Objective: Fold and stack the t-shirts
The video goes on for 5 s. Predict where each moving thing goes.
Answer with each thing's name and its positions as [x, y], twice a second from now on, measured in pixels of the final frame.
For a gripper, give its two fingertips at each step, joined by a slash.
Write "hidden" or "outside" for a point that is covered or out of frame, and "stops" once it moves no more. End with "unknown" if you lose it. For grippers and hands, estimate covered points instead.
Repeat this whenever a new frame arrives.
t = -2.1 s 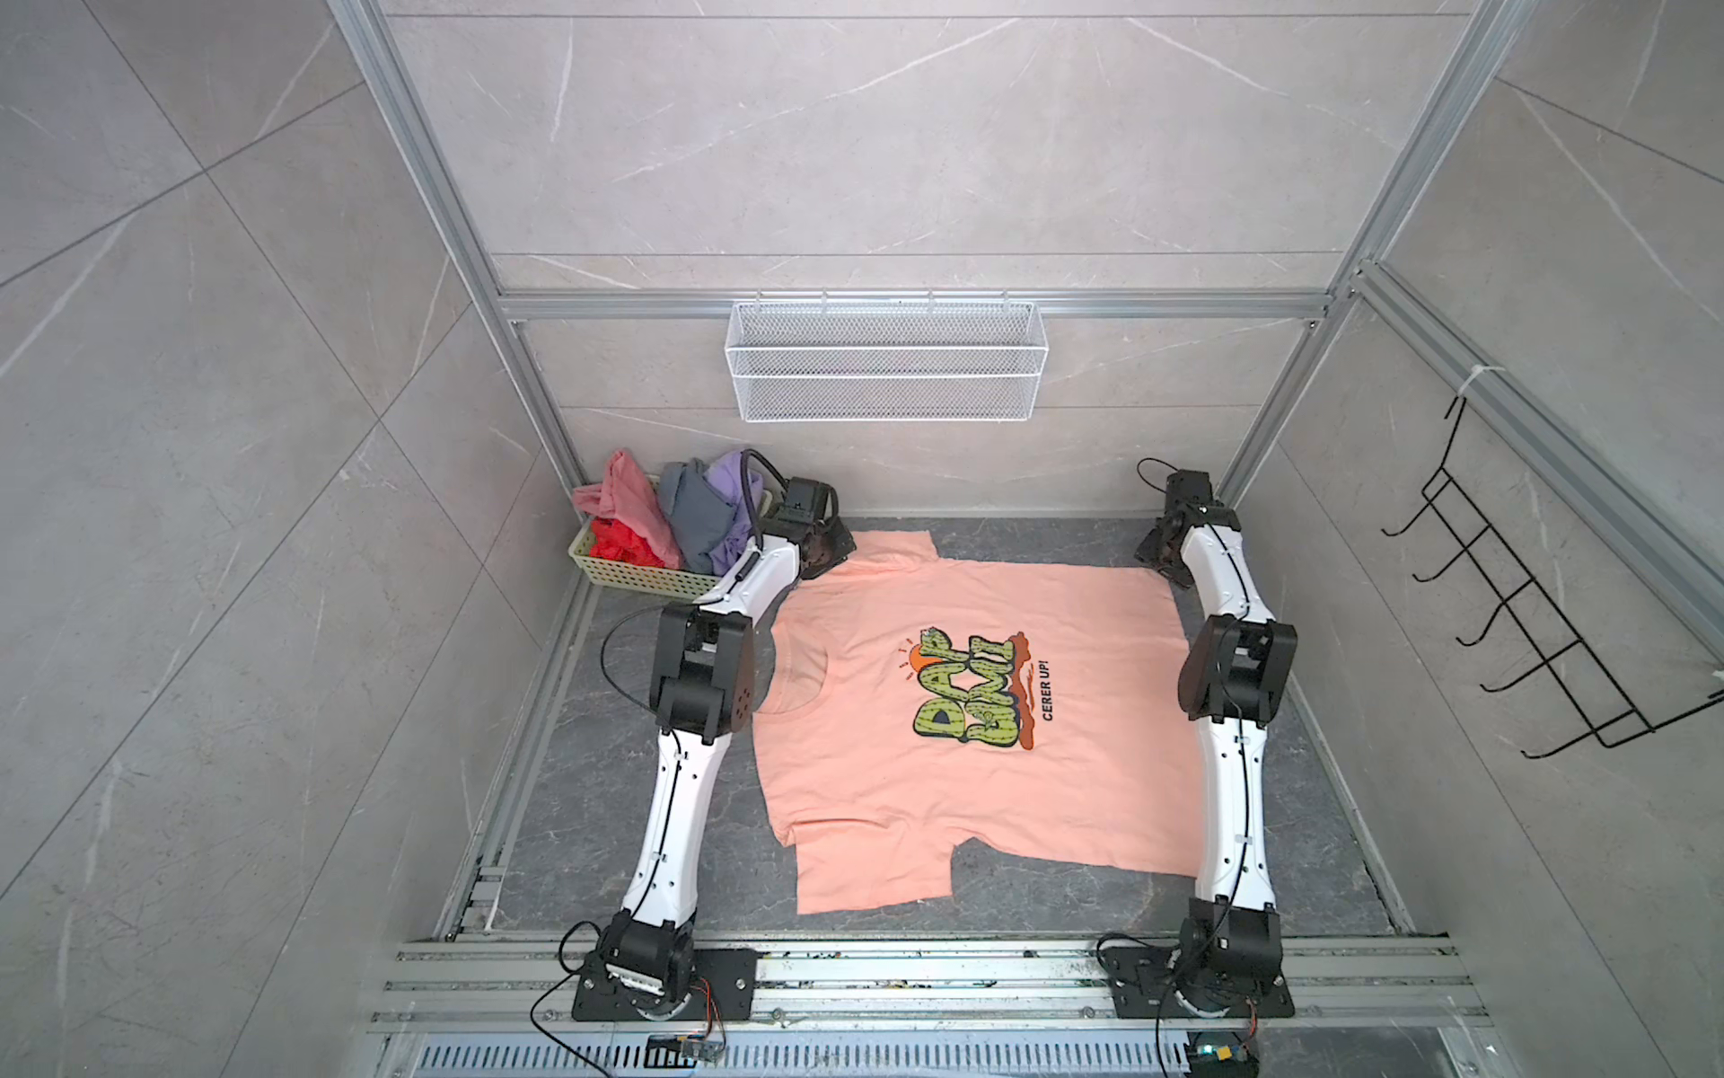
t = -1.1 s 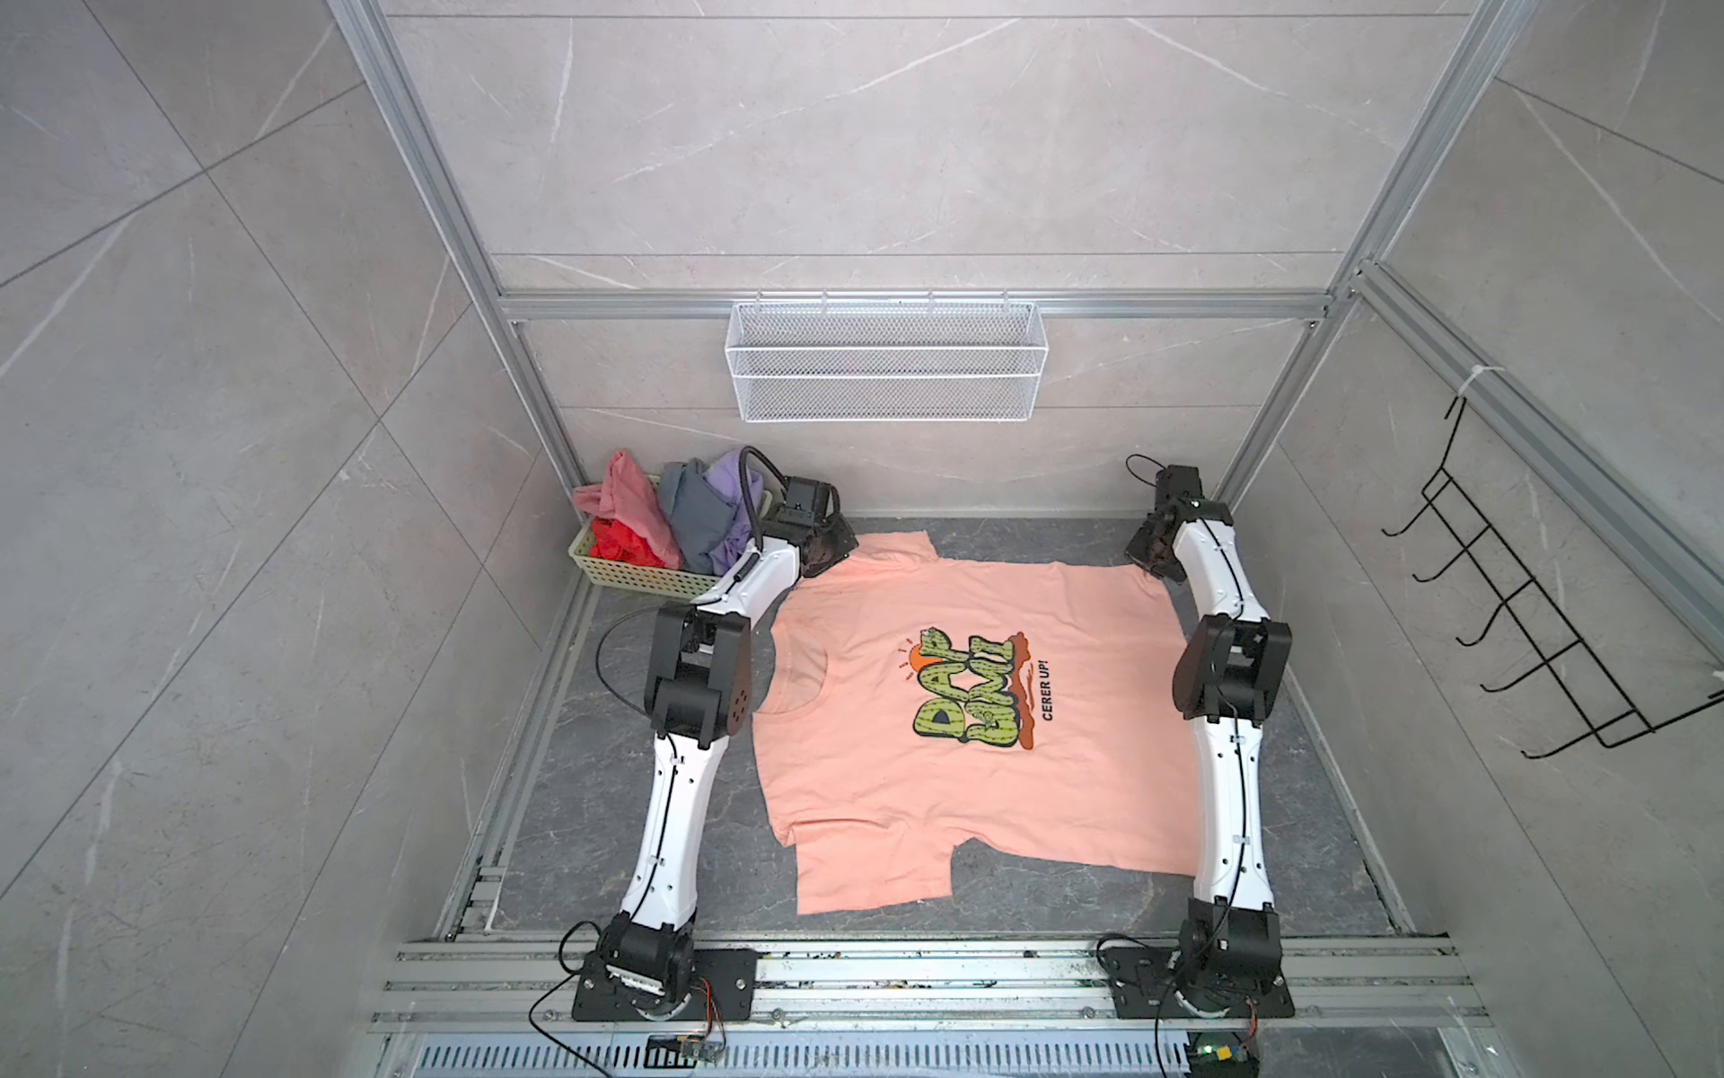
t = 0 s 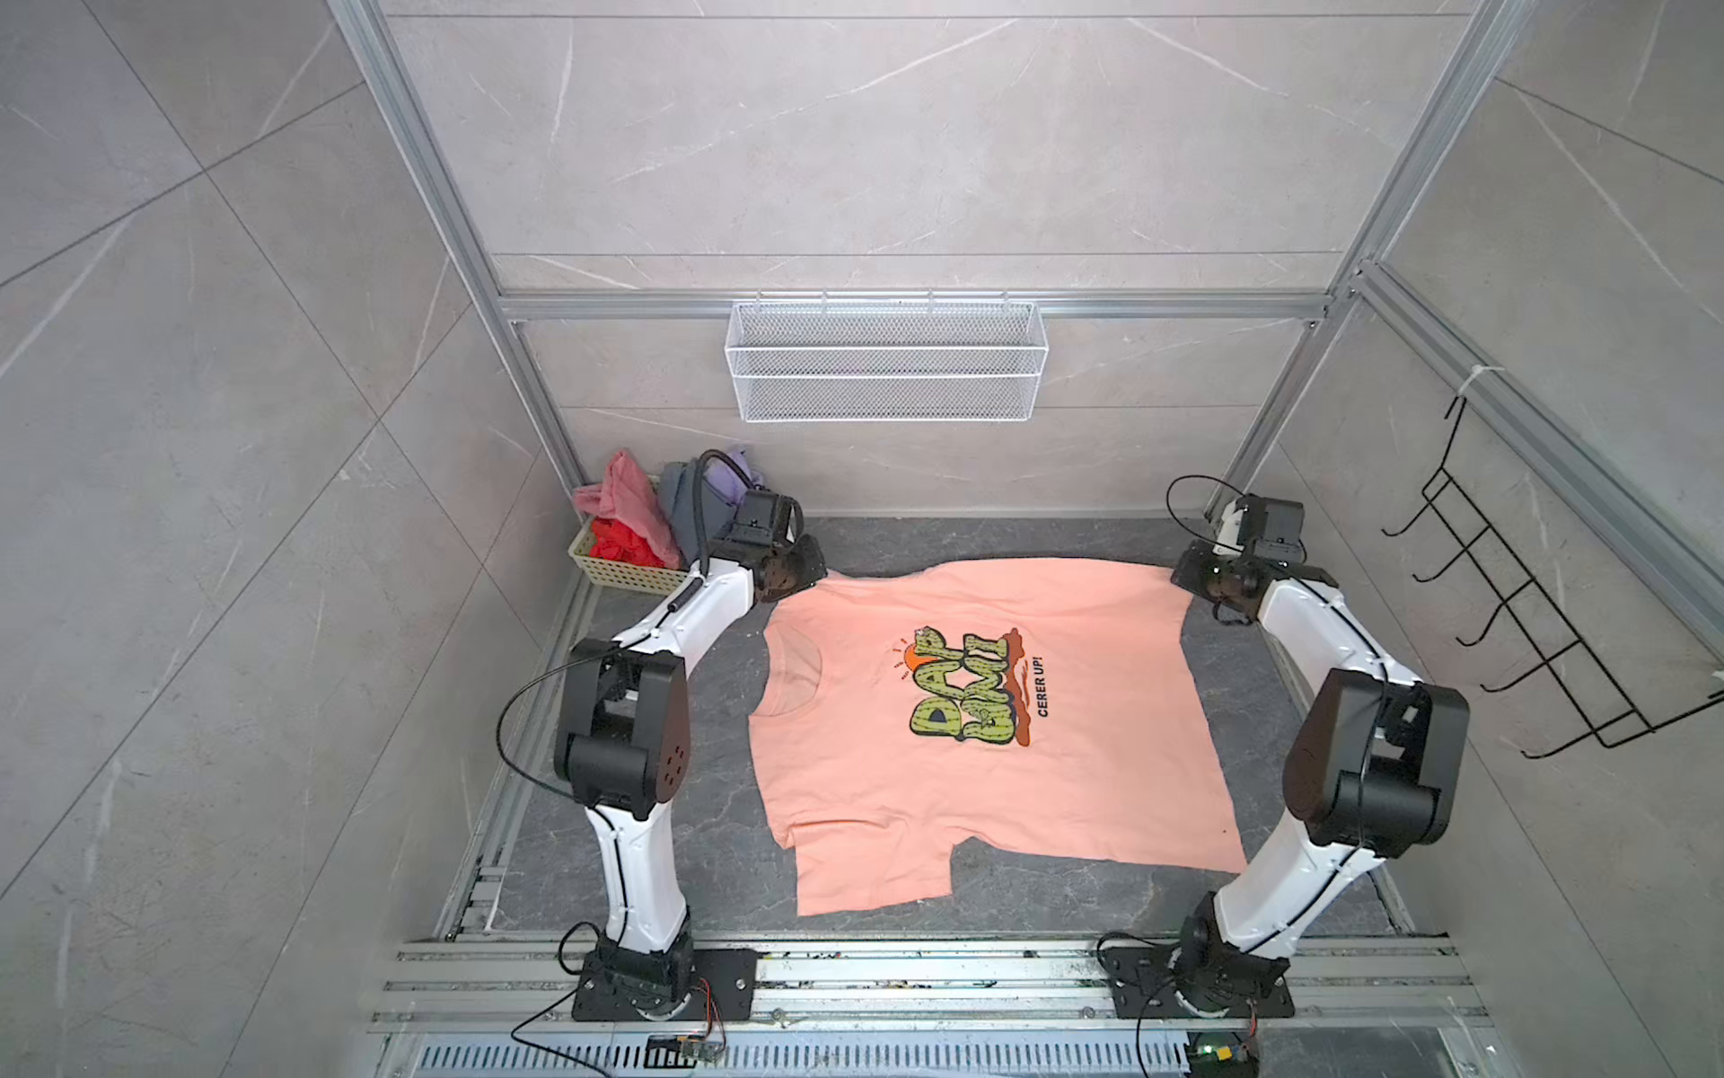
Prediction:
peach t-shirt: [980, 720] [980, 752] stops
robot's left gripper: [810, 567]/[810, 566] [754, 652]/[788, 638] [780, 632]/[808, 621] [793, 627]/[815, 619] [792, 626]/[816, 619] [797, 626]/[812, 622] [804, 619]/[806, 618] [807, 606]/[807, 606] [778, 736]/[810, 731] [847, 664]/[877, 660] [884, 678]/[912, 674]
robot's right gripper: [1187, 569]/[1188, 570] [1209, 636]/[1243, 649] [1174, 645]/[1198, 666] [1167, 659]/[1189, 682] [1167, 663]/[1189, 686] [1169, 664]/[1190, 687] [1169, 667]/[1190, 689] [1168, 675]/[1188, 696] [1169, 683]/[1190, 702] [1164, 687]/[1187, 709] [1170, 706]/[1195, 735]

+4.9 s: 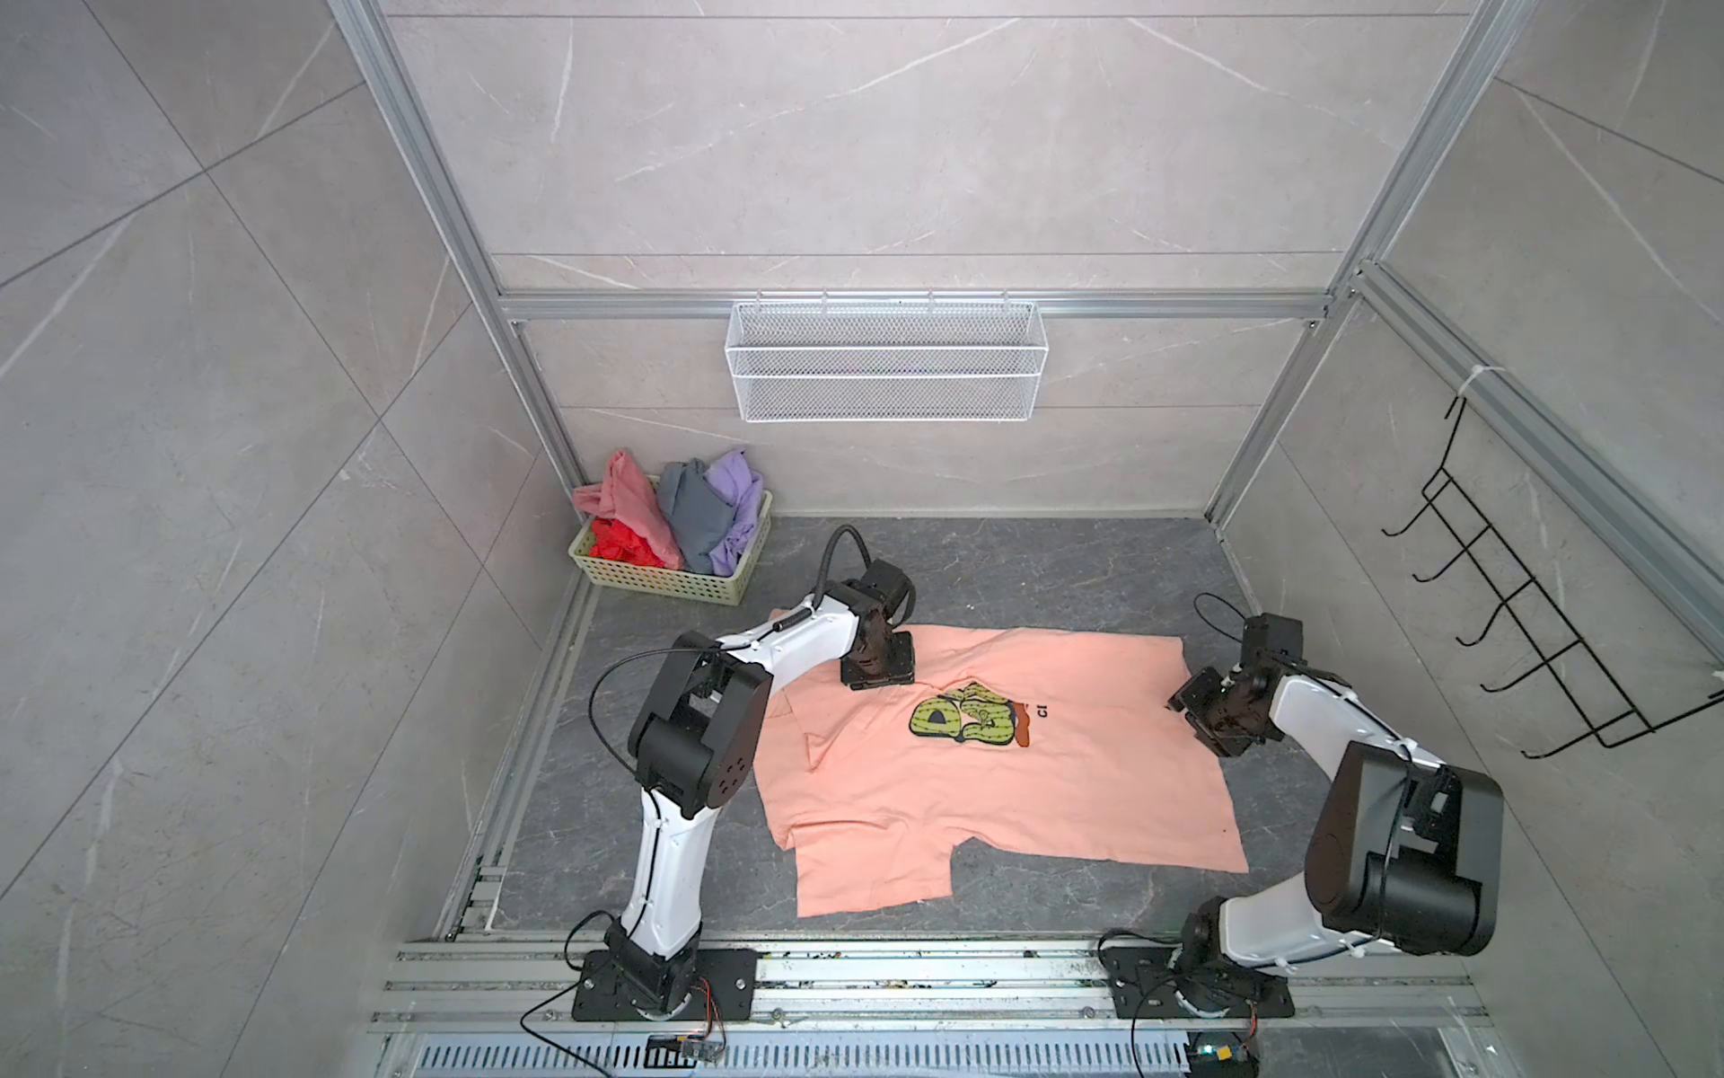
peach t-shirt: [980, 755] [980, 755] [980, 755] [981, 755] [983, 755] [985, 755] [986, 754] [982, 724] [974, 670] stops
robot's left gripper: [884, 679]/[912, 675] [902, 683]/[912, 682] [907, 686]/[908, 686] [921, 729]/[944, 731] [853, 680]/[878, 676] [836, 682]/[865, 675] [830, 680]/[857, 668] [831, 632]/[854, 615] [829, 594]/[852, 578] [797, 694]/[827, 678] [795, 798]/[824, 778]
robot's right gripper: [1170, 705]/[1195, 733] [1164, 706]/[1184, 732] [1178, 707]/[1181, 710] [1192, 693]/[1193, 694] [1199, 691]/[1202, 693] [1203, 668]/[1224, 691] [1145, 665]/[1163, 685] [1137, 607]/[1152, 625] [1123, 558]/[1138, 576] [1161, 631]/[1197, 665] [1184, 728]/[1224, 777]

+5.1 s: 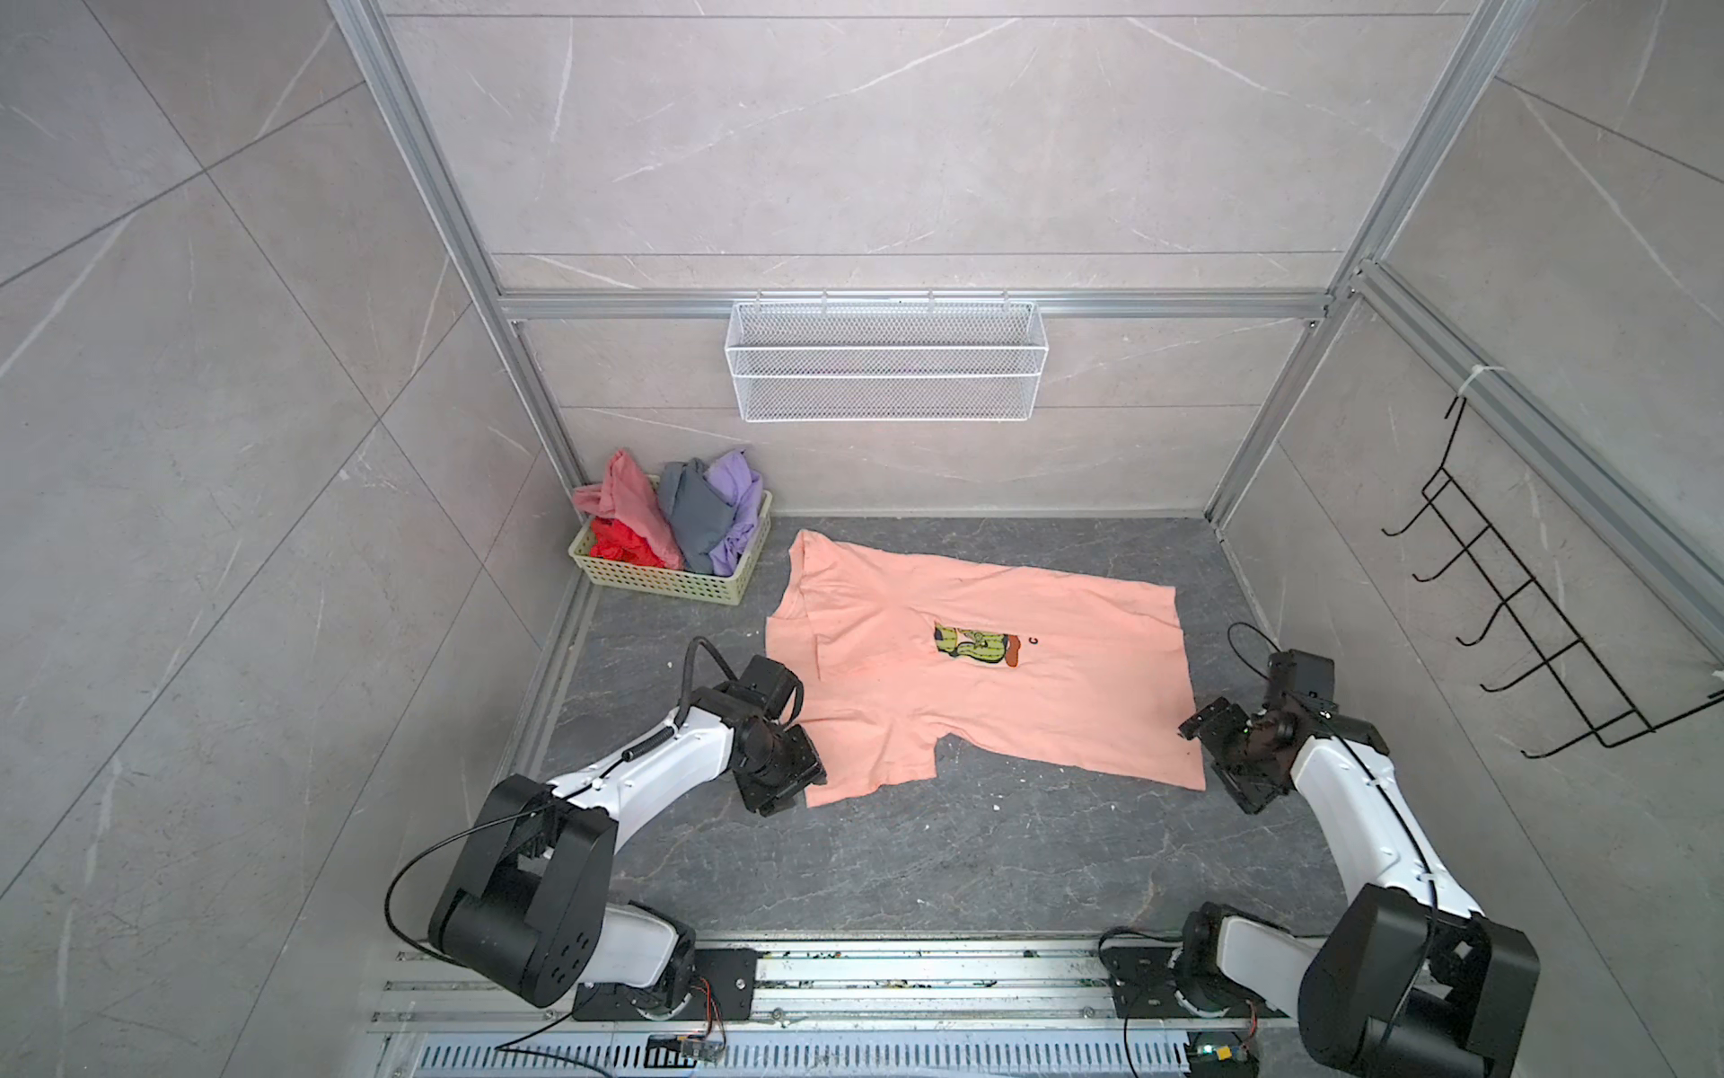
peach t-shirt: [973, 663] [973, 663] [971, 663] [970, 663] [970, 655] [973, 628] stops
robot's left gripper: [798, 797]/[826, 778] [825, 797]/[836, 789] [831, 777]/[832, 777] [822, 753]/[823, 752] [821, 720]/[822, 720] [834, 590]/[835, 589] [837, 545]/[838, 545] [792, 556]/[815, 546] [867, 611]/[896, 596] [894, 639]/[917, 622] [916, 621]/[919, 618]
robot's right gripper: [1185, 734]/[1224, 783] [1188, 766]/[1221, 818] [1173, 760]/[1202, 805] [1181, 766]/[1184, 770] [1189, 749]/[1190, 750] [1182, 686]/[1183, 686] [1172, 654]/[1176, 663] [1172, 635]/[1182, 659] [1172, 631]/[1185, 666] [1142, 651]/[1156, 685] [1140, 646]/[1154, 680]

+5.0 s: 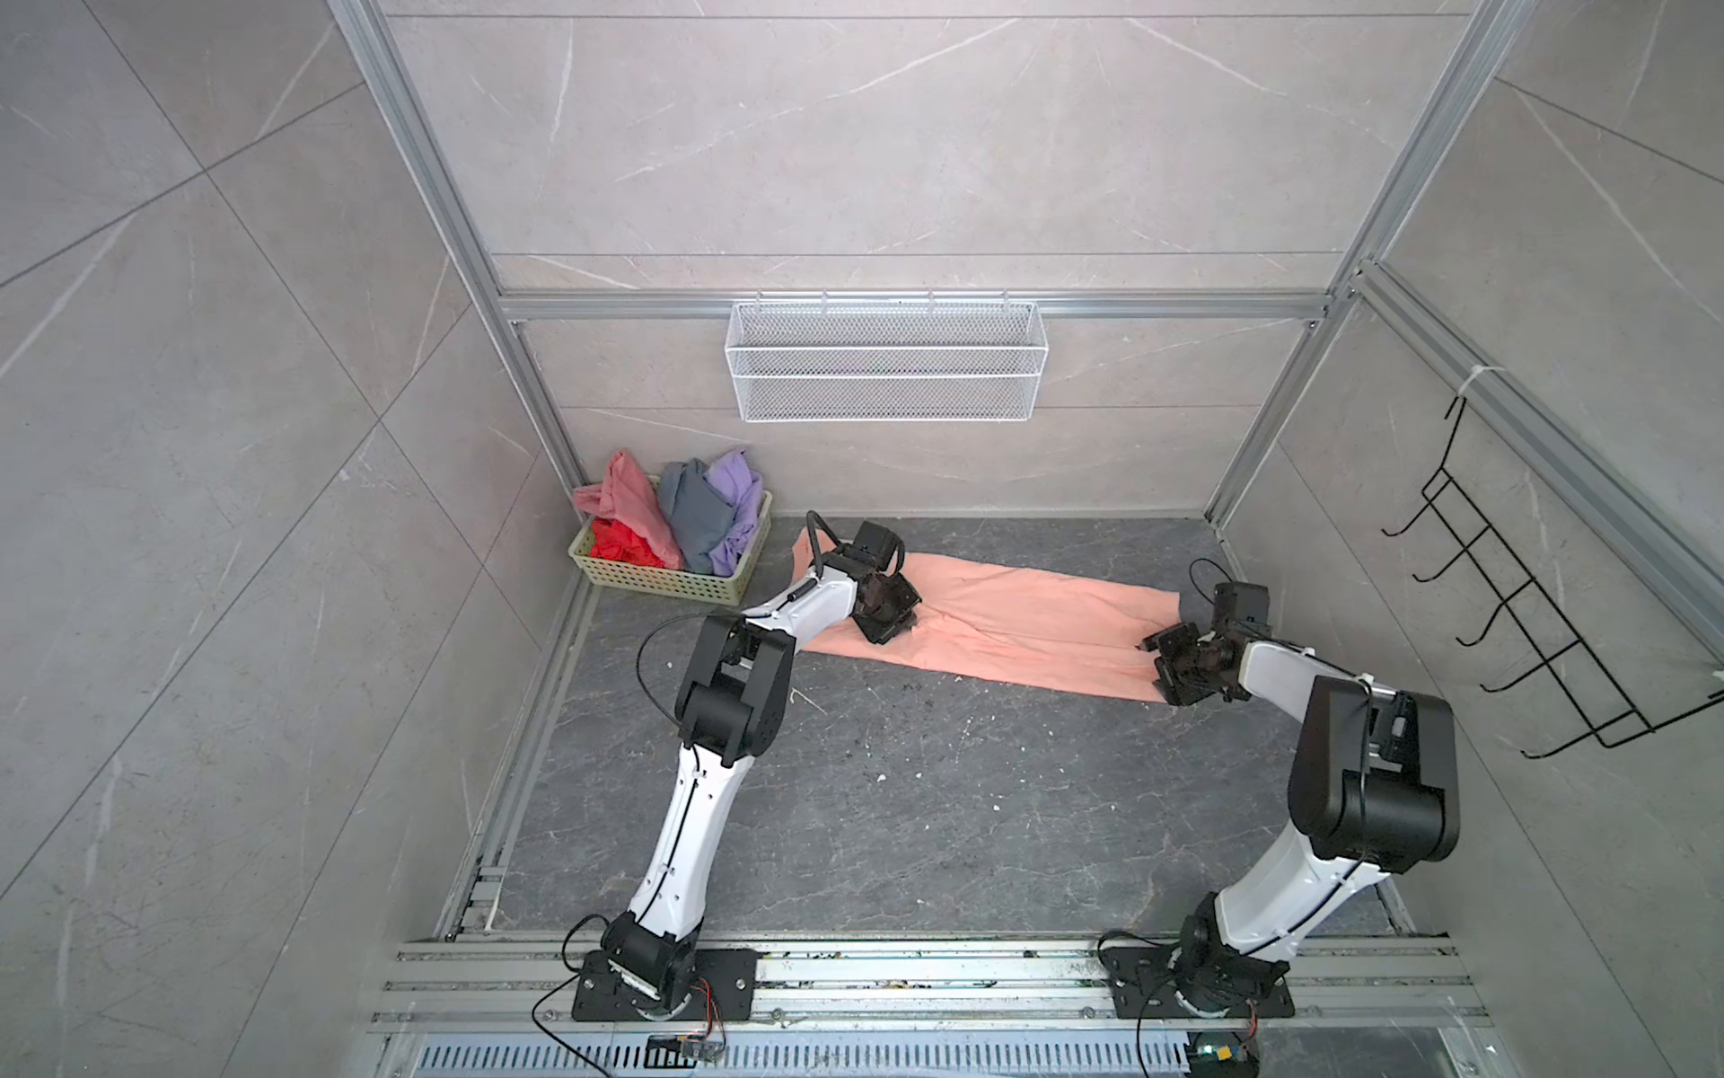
peach t-shirt: [973, 623] [975, 620] [980, 614] [980, 614] [980, 614] [954, 655] [965, 709] stops
robot's left gripper: [916, 621]/[919, 618] [935, 565]/[935, 565] [910, 549]/[926, 521] [862, 577]/[888, 549] [842, 609]/[870, 581] [830, 576]/[863, 556] [856, 577]/[898, 571] [853, 594]/[895, 586] [881, 602]/[922, 594] [919, 595]/[961, 593] [912, 603]/[957, 600]
robot's right gripper: [1140, 646]/[1154, 680] [1144, 620]/[1157, 651] [1156, 584]/[1168, 614] [1127, 588]/[1143, 616] [1095, 628]/[1113, 653] [971, 742]/[996, 765] [909, 787]/[949, 799] [976, 775]/[1020, 783] [953, 820]/[993, 826] [907, 836]/[948, 844] [919, 823]/[967, 825]

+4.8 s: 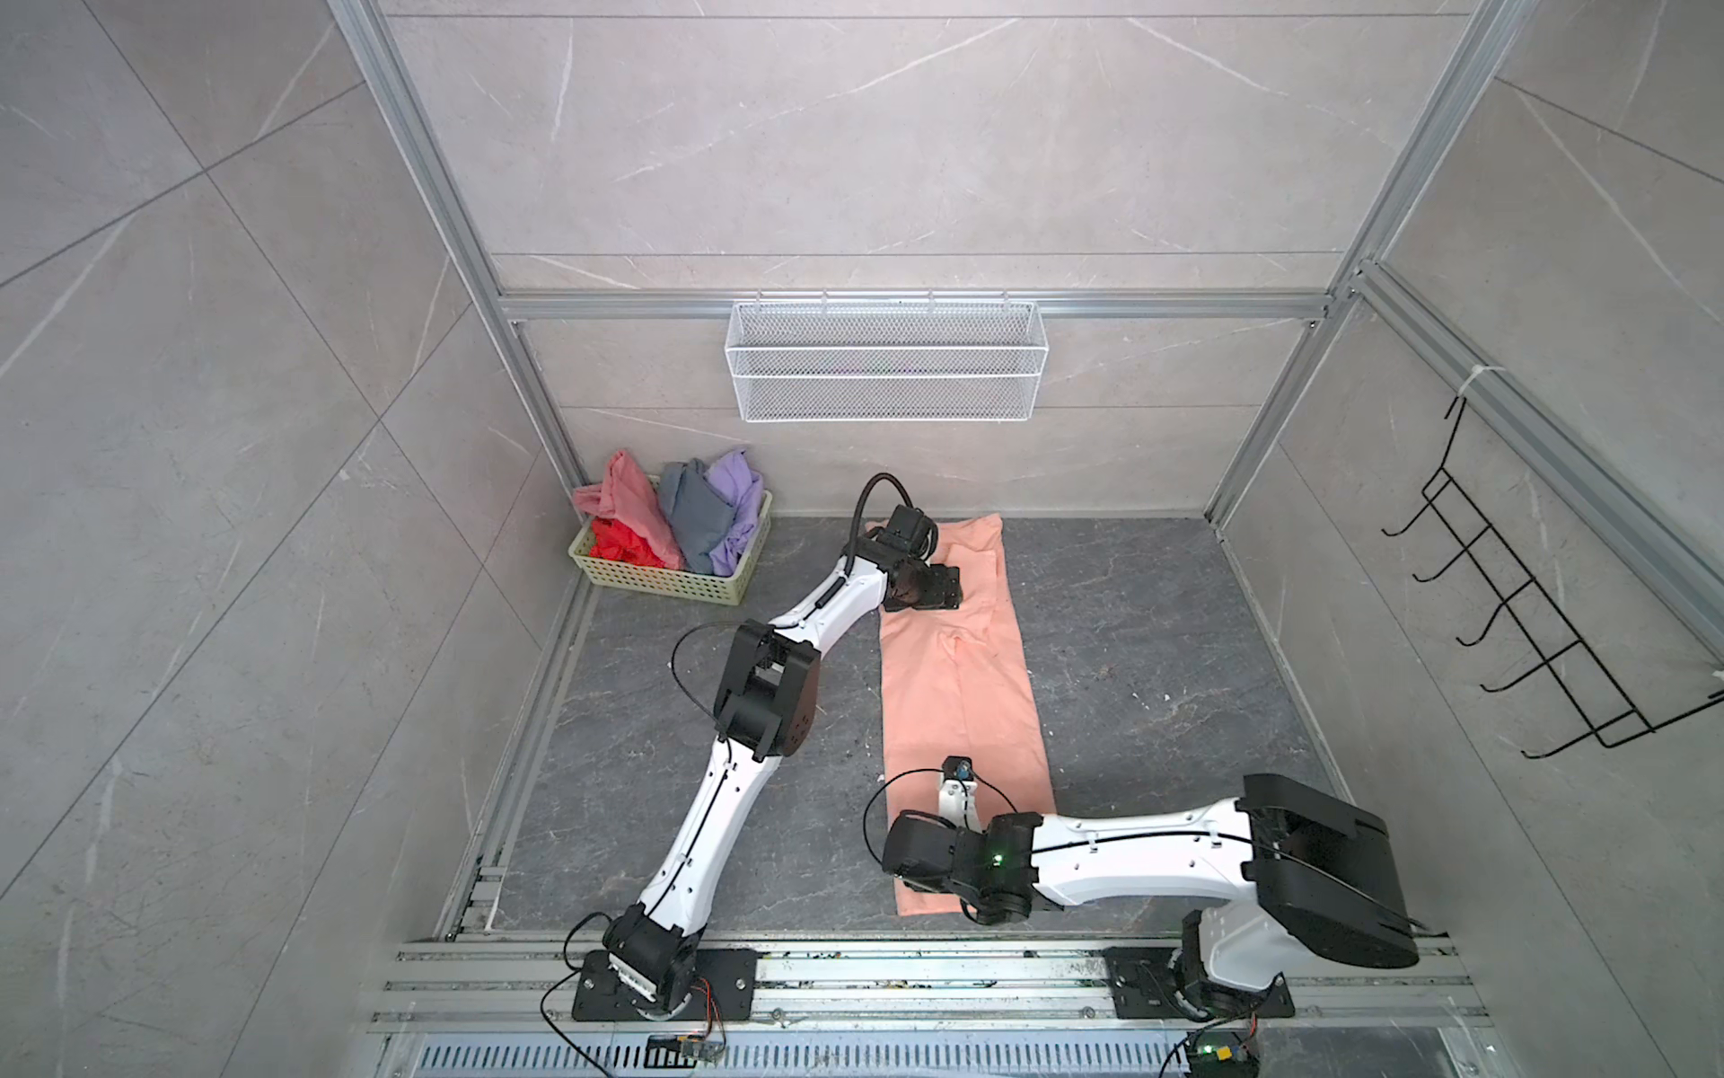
peach t-shirt: [964, 722] [962, 722] [962, 722] [962, 722] [962, 721] [959, 699] [951, 647] stops
robot's left gripper: [923, 596]/[965, 594] [877, 643]/[924, 632] [874, 903]/[923, 892] [898, 909]/[930, 897] [908, 901]/[921, 895] [935, 865]/[936, 864] [915, 667]/[916, 667] [901, 636]/[902, 636] [858, 627]/[883, 611] [862, 750]/[891, 730] [887, 738]/[904, 720]
robot's right gripper: [911, 847]/[954, 850] [1005, 790]/[1055, 804] [1050, 848]/[1097, 869] [1045, 875]/[1090, 891] [1041, 883]/[1063, 890] [1041, 828]/[1042, 829] [1002, 691]/[1004, 691] [998, 646]/[999, 647] [1002, 615]/[1023, 630] [1025, 714]/[1050, 736] [1016, 716]/[1041, 744]

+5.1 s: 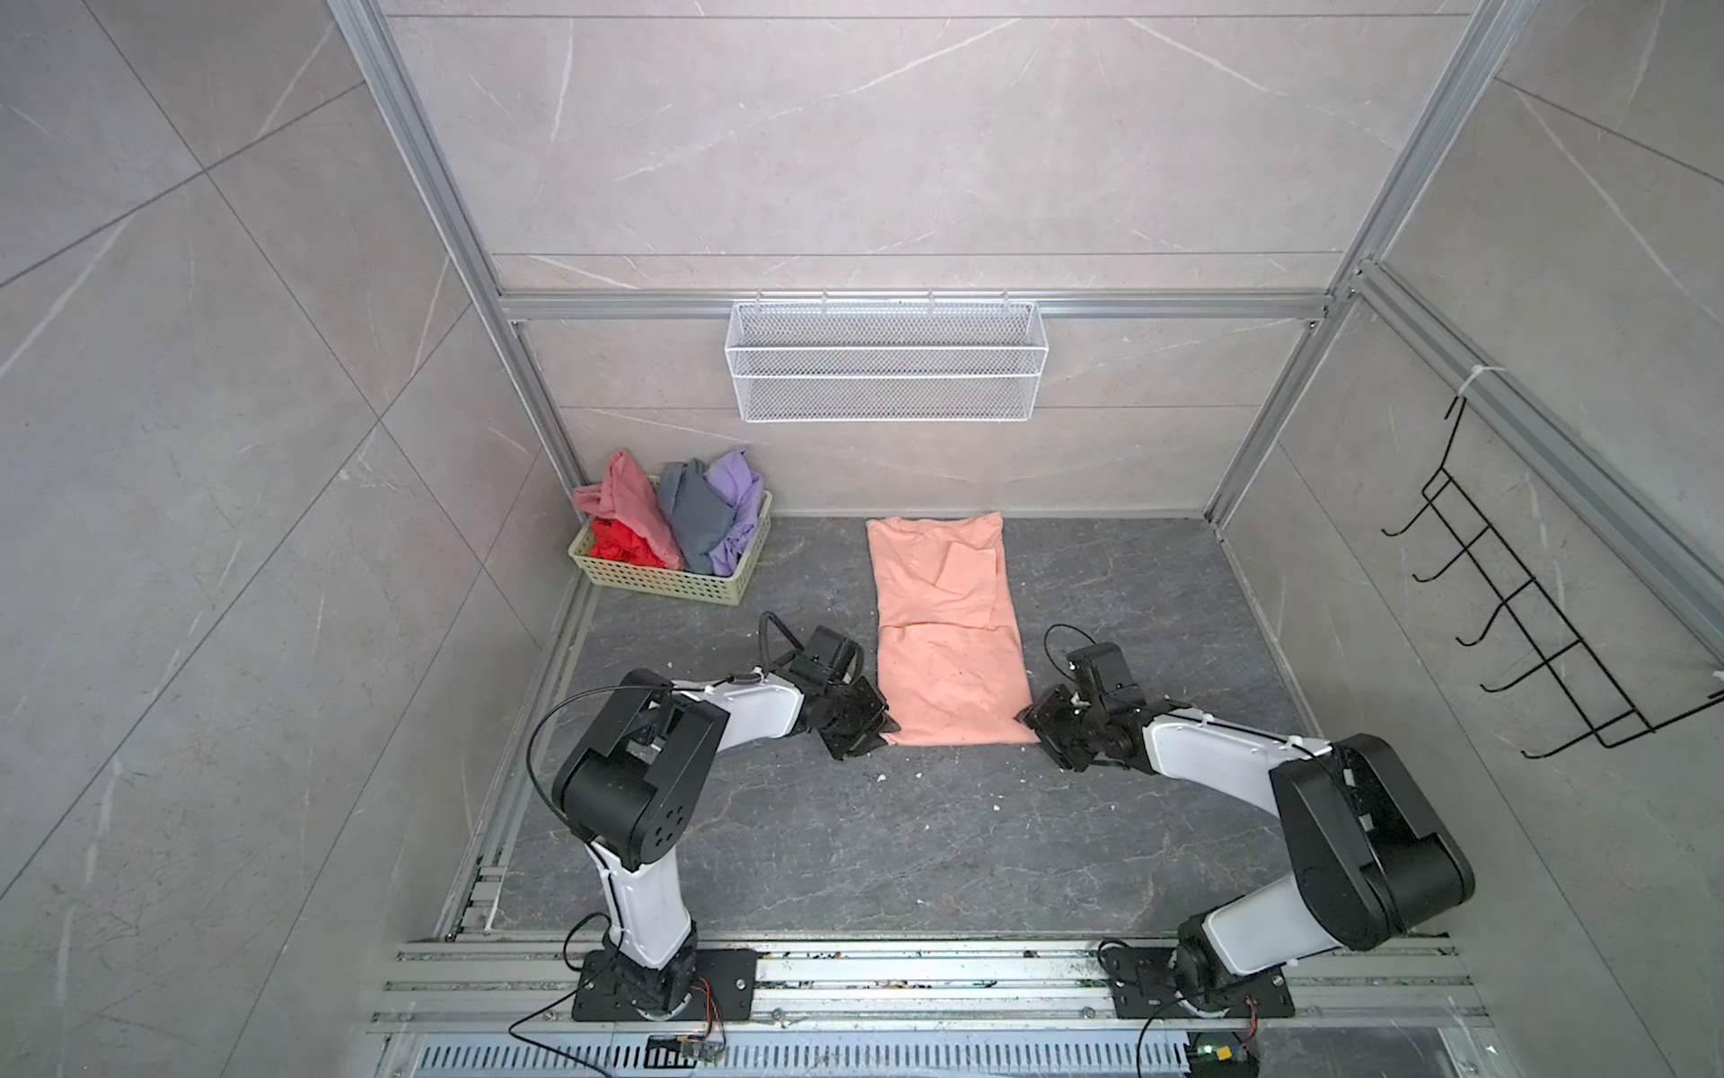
peach t-shirt: [951, 633] [954, 658] [962, 709] [964, 679] [956, 660] [956, 647] [956, 647] [959, 649] [959, 649] [968, 649] [1024, 647]
robot's left gripper: [892, 736]/[902, 725] [894, 756]/[895, 756] [907, 769]/[908, 769] [898, 644]/[899, 643] [892, 612]/[896, 606] [871, 594]/[892, 561] [909, 637]/[941, 610] [898, 700]/[929, 672] [871, 657]/[912, 636] [867, 655]/[910, 642] [980, 661]/[1023, 654]
robot's right gripper: [1018, 717]/[1037, 740] [1037, 754]/[1038, 754] [1059, 766]/[1060, 767] [1035, 642]/[1036, 643] [1010, 610]/[1010, 611] [1034, 587]/[1048, 607] [990, 619]/[1007, 636] [1008, 699]/[1027, 715] [1015, 643]/[1039, 664] [1045, 595]/[1075, 622] [1111, 614]/[1147, 646]

